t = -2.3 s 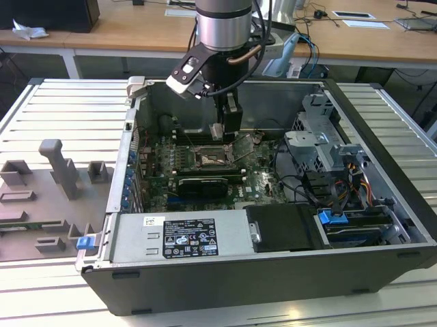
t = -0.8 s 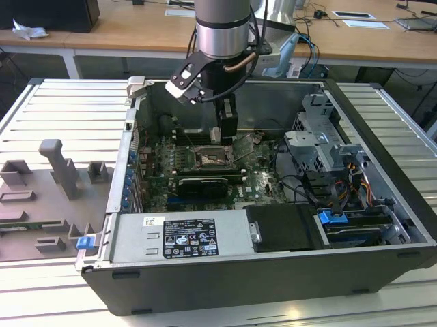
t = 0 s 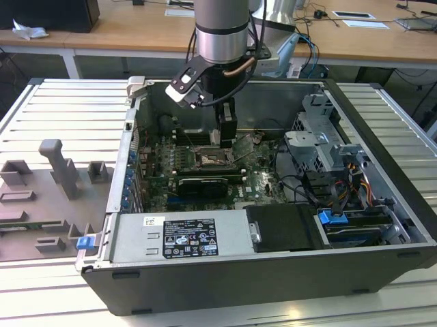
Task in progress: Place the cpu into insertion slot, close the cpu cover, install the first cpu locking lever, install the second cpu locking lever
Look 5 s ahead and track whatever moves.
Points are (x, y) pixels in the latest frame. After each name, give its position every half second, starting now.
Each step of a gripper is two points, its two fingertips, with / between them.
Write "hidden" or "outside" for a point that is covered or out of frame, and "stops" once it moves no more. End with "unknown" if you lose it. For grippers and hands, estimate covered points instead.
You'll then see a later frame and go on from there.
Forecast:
silver cpu chip: (220, 137) (220, 138) (220, 139) (220, 140) (220, 141) (219, 142) (219, 143) stops
gripper: (226, 148)/(223, 133) (226, 149)/(223, 134) (225, 150)/(223, 135) (225, 151)/(222, 136) (225, 152)/(222, 137) (225, 154)/(222, 139) (224, 157)/(222, 142) stops

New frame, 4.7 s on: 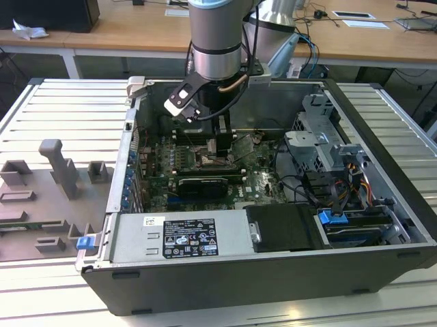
silver cpu chip: (218, 146) (217, 146) (217, 146) (216, 145) (215, 147) (214, 149) (213, 150) (212, 152) stops
gripper: (222, 157)/(219, 142) (221, 157)/(219, 142) (221, 157)/(218, 142) (220, 156)/(218, 141) (218, 157)/(216, 143) (216, 159)/(214, 145) (215, 162)/(213, 148) (215, 165)/(213, 151) stops

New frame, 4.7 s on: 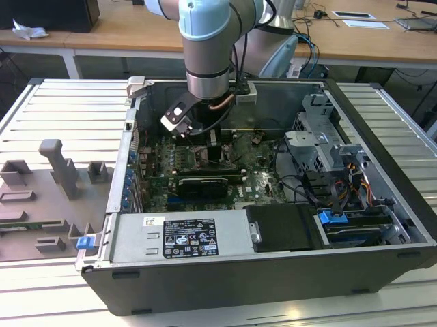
gripper: (214, 166)/(213, 152) (214, 167)/(212, 151) (215, 165)/(213, 149) (215, 162)/(213, 149) (214, 159)/(213, 151) (214, 155)/(214, 154) (214, 154)/(214, 154) stops

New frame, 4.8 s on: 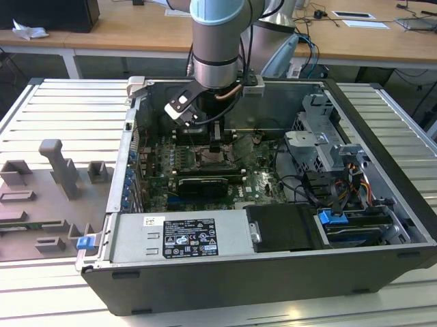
gripper: (215, 152)/(215, 152) (215, 150)/(215, 150) (215, 149)/(215, 148) (216, 148)/(216, 148) (216, 145)/(216, 145) (218, 145)/(218, 144) (219, 144)/(219, 144) (219, 141)/(219, 141) (222, 140)/(222, 140) (223, 137)/(223, 137) (225, 135)/(225, 135)

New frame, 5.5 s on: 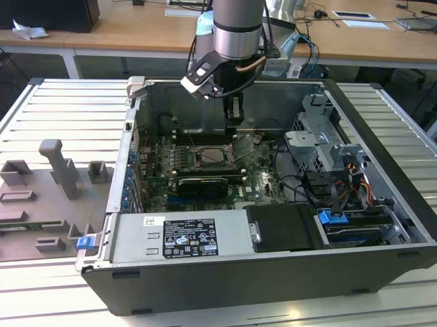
gripper: (230, 135)/(230, 135) (235, 135)/(235, 135) (239, 135)/(239, 134) (241, 135)/(241, 134) (242, 133)/(242, 133) (246, 133)/(246, 133) (252, 133)/(252, 133) (253, 134)/(253, 134) (253, 135)/(253, 135) (254, 136)/(254, 136) (256, 139)/(256, 139)

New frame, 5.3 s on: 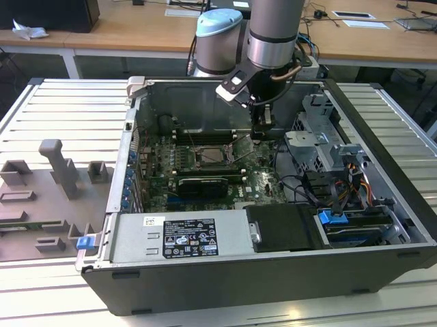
metal cpu socket cover: (242, 147) (242, 147) (242, 147) (242, 147) (242, 147) (241, 147) (241, 146) (240, 146) (238, 145) (236, 145) (233, 144)
gripper: (256, 140)/(256, 139) (256, 140)/(256, 140) (256, 141)/(256, 141) (260, 142)/(260, 142) (261, 143)/(261, 143) (260, 145)/(260, 145) (259, 145)/(259, 145) (257, 145)/(257, 144) (255, 144)/(255, 144) (251, 143)/(251, 143) (247, 143)/(247, 143)

